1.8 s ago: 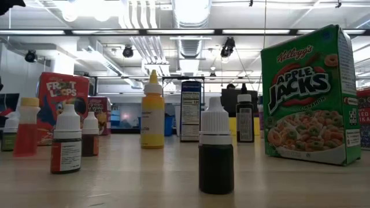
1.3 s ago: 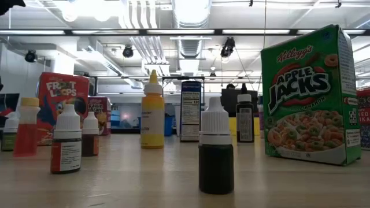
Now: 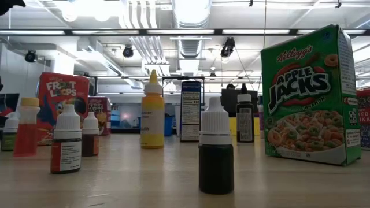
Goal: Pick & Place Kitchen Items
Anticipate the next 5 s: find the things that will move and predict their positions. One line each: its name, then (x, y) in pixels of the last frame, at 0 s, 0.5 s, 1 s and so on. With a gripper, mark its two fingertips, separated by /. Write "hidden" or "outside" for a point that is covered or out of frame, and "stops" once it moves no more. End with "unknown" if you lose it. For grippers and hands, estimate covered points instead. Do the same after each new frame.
robot's right gripper: outside outside outside (270, 30)/(272, 32) (300, 49)/(308, 52) (301, 75)/(311, 73) (298, 82)/(310, 81) (305, 95)/(316, 93) (304, 109)/(316, 107) (303, 114)/(313, 113) (305, 117)/(311, 116)

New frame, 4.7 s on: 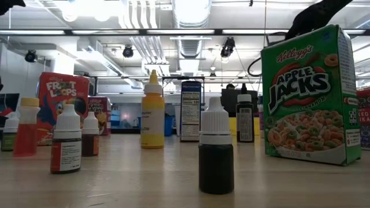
yellow cereal box: hidden hidden hidden hidden hidden (256, 62) (219, 71) (206, 87) (212, 95) (212, 100) (213, 109)
robot's right gripper: (304, 116)/(312, 115) (304, 116)/(310, 115) (305, 116)/(310, 115) (295, 108)/(300, 109) (283, 92)/(288, 93) (249, 62)/(254, 65) (211, 71)/(217, 75) (199, 90)/(205, 93) (207, 95)/(214, 96) (208, 101)/(215, 102) (206, 111)/(213, 112)

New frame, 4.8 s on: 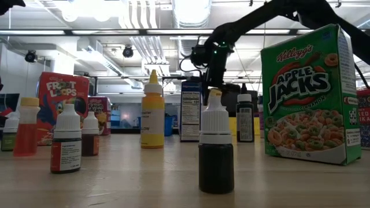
yellow cereal box: (213, 106) (213, 112) stops
robot's right gripper: (206, 107)/(214, 108) (206, 113)/(214, 114) (205, 112)/(214, 113) (204, 108)/(215, 110) (212, 89)/(221, 90) (216, 61)/(223, 63) (255, 26)/(260, 34) (281, 0)/(287, 18) (288, 25)/(295, 41) (293, 12)/(302, 40) (290, 17)/(300, 45)

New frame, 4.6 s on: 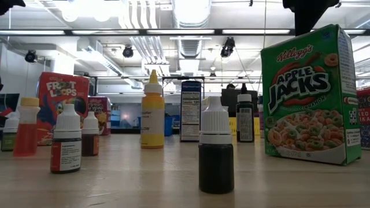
green Apple Jacks cereal box: (311, 98) (311, 98) (311, 98) (311, 97) (310, 96) (305, 79) (300, 62) (275, 53) (237, 49) (199, 45) (211, 66)
robot's right gripper: (292, 10)/(302, 40) (289, 19)/(299, 48) (298, 50)/(306, 73) (298, 88)/(304, 105) (295, 94)/(300, 107) (297, 96)/(302, 106) (293, 79)/(296, 91) (248, 20)/(253, 38) (201, 21)/(208, 32) (194, 45)/(202, 52) (206, 67)/(215, 71)

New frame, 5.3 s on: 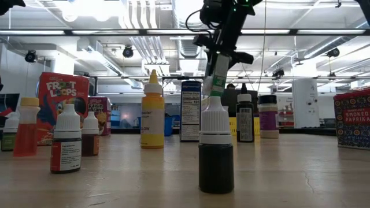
green Apple Jacks cereal box: (216, 75) (217, 85) (219, 95) (221, 105) (223, 111) (223, 113) (222, 114) stops
robot's right gripper: (210, 76)/(219, 79) (212, 84)/(221, 87) (214, 94)/(223, 97) (214, 103)/(222, 106) (214, 108)/(222, 111) (213, 109)/(223, 112) (210, 98)/(221, 102) (217, 72)/(225, 73) (238, 48)/(241, 48) (273, 44)/(274, 45) (276, 28)/(276, 28)

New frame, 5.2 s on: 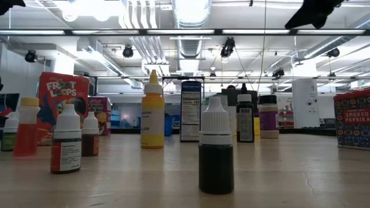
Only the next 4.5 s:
robot's left gripper: outside outside outside outside outside outside outside outside outside (156, 5)/outside
robot's right gripper: (286, 28)/(286, 28) (308, 40)/(308, 40) stops

